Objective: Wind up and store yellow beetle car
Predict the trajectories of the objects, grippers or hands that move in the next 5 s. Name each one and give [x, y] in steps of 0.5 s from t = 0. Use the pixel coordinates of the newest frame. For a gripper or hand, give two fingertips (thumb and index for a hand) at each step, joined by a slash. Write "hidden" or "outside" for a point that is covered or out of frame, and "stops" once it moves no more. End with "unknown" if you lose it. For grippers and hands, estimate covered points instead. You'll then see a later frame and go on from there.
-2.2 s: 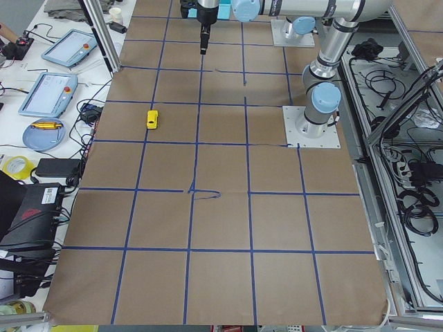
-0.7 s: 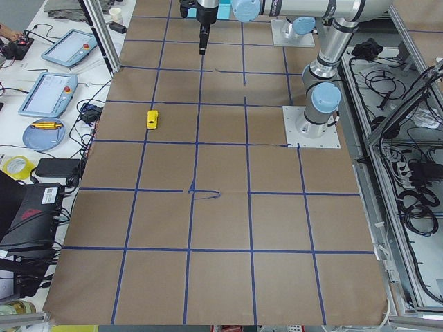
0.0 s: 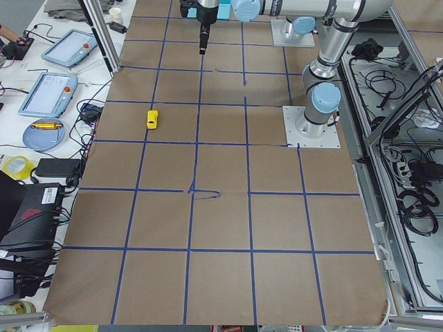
right gripper: [202, 55]/[202, 51] [202, 55]/[202, 51] [203, 55]/[203, 51] [203, 55]/[203, 51] [203, 55]/[203, 52] [203, 56]/[203, 52] [203, 57]/[203, 53] [203, 57]/[203, 54] [189, 73]/[194, 67] [171, 93]/[184, 83] [158, 105]/[175, 96]
human hand: [20, 39]/[17, 43] [32, 22]/[32, 26] [44, 5]/[46, 10] [45, 7]/[47, 13] [45, 10]/[48, 16] [44, 11]/[47, 17] [42, 11]/[45, 18] [41, 12]/[43, 18] [31, 22]/[31, 27] [18, 35]/[17, 39] [13, 41]/[10, 45]

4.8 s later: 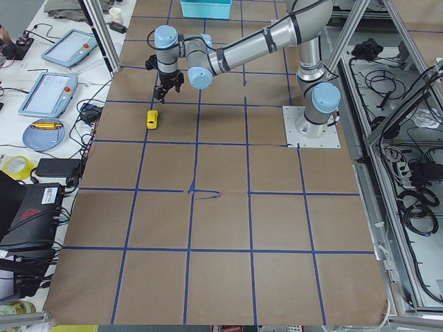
right gripper: [162, 103]/[178, 92] [154, 108]/[171, 100] [145, 112]/[164, 107] [138, 116]/[157, 114] [140, 116]/[156, 115] [143, 117]/[155, 115] [145, 117]/[154, 116] [145, 117]/[154, 116] [145, 118]/[154, 116] [145, 119]/[154, 118] [145, 122]/[154, 120]

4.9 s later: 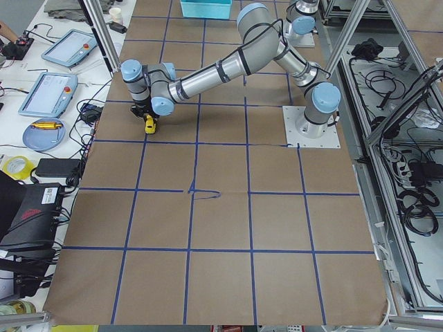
yellow beetle toy car: [150, 124] [150, 127] [149, 130] [149, 133] [148, 137] [148, 138] [150, 133] [157, 103] [163, 73] [170, 40] [171, 33]
right gripper: [145, 121]/[154, 120] [145, 124]/[154, 123] [144, 127]/[154, 126] [144, 131]/[153, 129] [143, 134]/[153, 133] [143, 136]/[153, 134] [143, 137]/[153, 136] [140, 137]/[156, 137] [138, 136]/[158, 138] [138, 136]/[158, 137] [138, 122]/[159, 120]

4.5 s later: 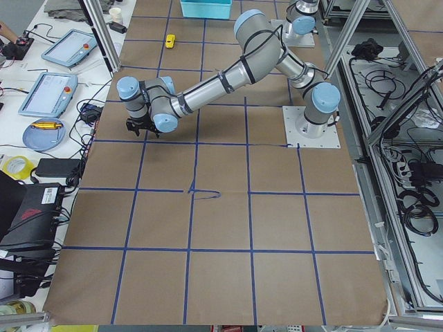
yellow beetle toy car: [170, 41] [171, 33] [173, 26] [174, 19] stops
right gripper: [138, 136]/[158, 138] [138, 122]/[159, 120] [139, 108]/[160, 103] [142, 94]/[162, 86] [165, 78]/[179, 70] [188, 62]/[195, 54] [205, 54]/[206, 47] stops
left gripper: outside outside outside outside outside outside [168, 8]/[182, 9] [168, 10]/[182, 11] [169, 13]/[181, 15] [169, 17]/[181, 18] [170, 17]/[178, 17]

